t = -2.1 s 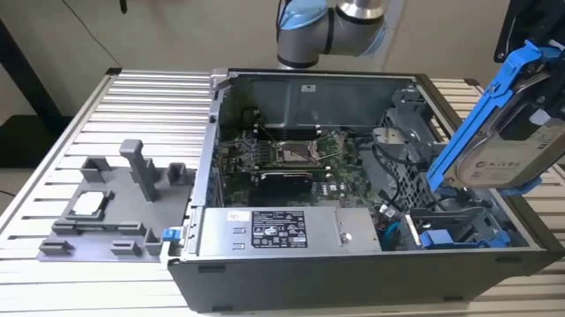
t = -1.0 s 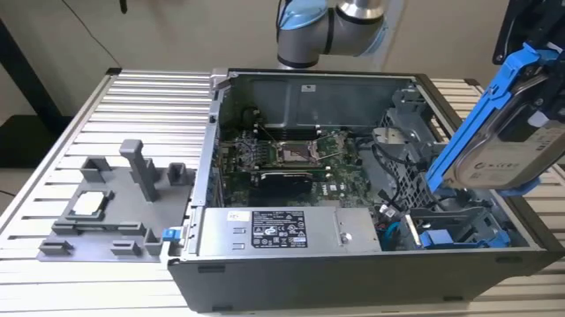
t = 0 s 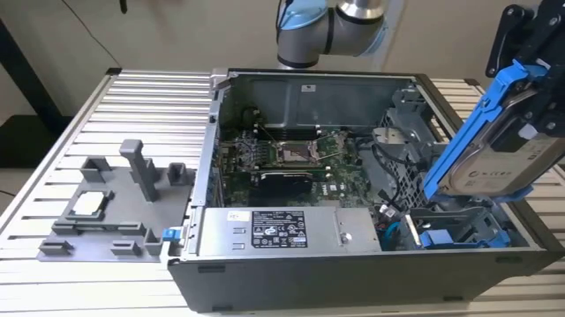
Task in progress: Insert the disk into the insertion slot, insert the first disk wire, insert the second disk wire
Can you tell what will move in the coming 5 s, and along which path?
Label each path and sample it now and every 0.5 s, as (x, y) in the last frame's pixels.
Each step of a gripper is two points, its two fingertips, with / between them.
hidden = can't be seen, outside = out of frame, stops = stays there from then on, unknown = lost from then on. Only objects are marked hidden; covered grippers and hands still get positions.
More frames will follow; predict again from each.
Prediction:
hard disk in blue caddy: (505, 138) (504, 144) (503, 149) (501, 154) (498, 161) (494, 167) (490, 173) (486, 178) (483, 181) (481, 184) (480, 186)
gripper: (488, 131)/(502, 148) (486, 137)/(500, 154) (487, 141)/(500, 158) (486, 146)/(499, 163) (482, 153)/(494, 169) (479, 159)/(492, 175) (476, 164)/(488, 180) (472, 168)/(484, 185) (469, 172)/(481, 189) stops

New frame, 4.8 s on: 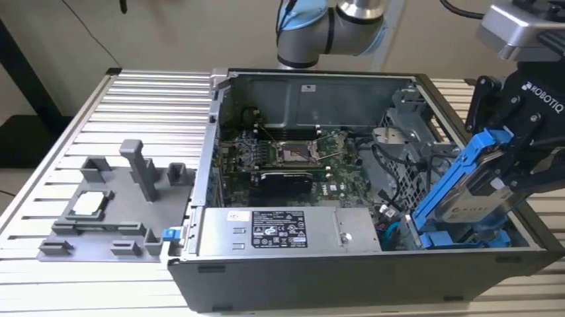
hard disk in blue caddy: (480, 185) (479, 187) (477, 190) (474, 193) (471, 197) (468, 201) (466, 203) (465, 204) stops
gripper: (468, 175)/(479, 191) (468, 177)/(479, 193) (465, 178)/(476, 194) (461, 181)/(472, 197) (457, 186)/(467, 202) (454, 190)/(463, 206) (450, 194)/(460, 210) stops

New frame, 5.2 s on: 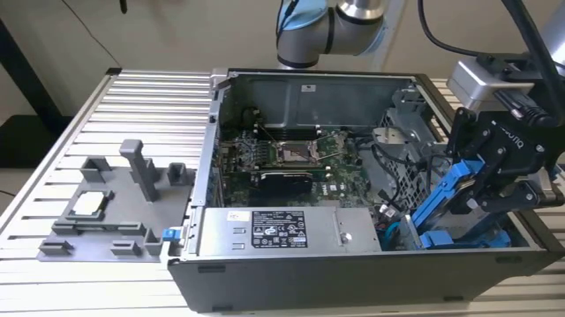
hard disk in blue caddy: (463, 206) (461, 205) (458, 212) (450, 228) (447, 234) stops
gripper: (450, 194)/(459, 210) (449, 193)/(458, 209) (448, 192)/(457, 207) (446, 189)/(458, 209) (451, 181)/(464, 202) (456, 172)/(469, 193) (461, 168)/(474, 188) (470, 163)/(484, 183) (475, 157)/(489, 176) stops

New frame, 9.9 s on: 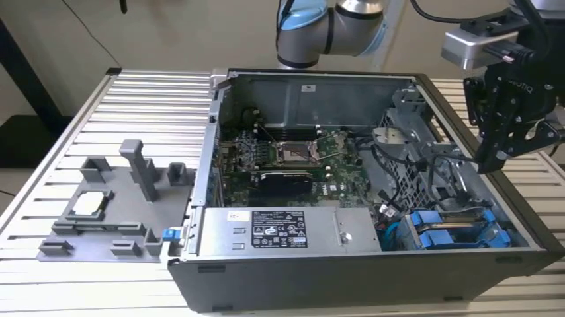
gripper: (485, 162)/(491, 166) (485, 162)/(491, 167) (485, 163)/(491, 167) (485, 163)/(491, 167) (486, 166)/(492, 171) (491, 176)/(497, 181) (494, 185)/(500, 190) (487, 177)/(493, 183) (482, 171)/(487, 177) (478, 178)/(483, 184) (477, 184)/(481, 190)

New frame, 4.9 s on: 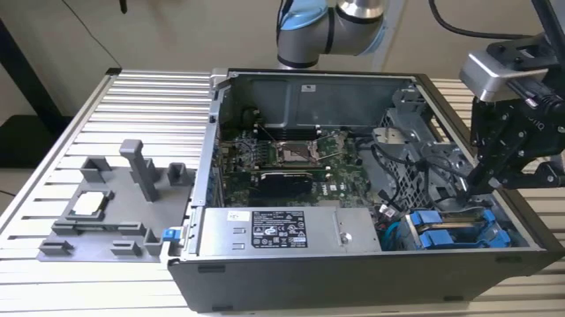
gripper: (477, 183)/(482, 189) (477, 190)/(481, 196) (478, 193)/(482, 200) (482, 193)/(486, 200) (480, 193)/(484, 200) (477, 197)/(481, 204) (475, 200)/(478, 206) stops

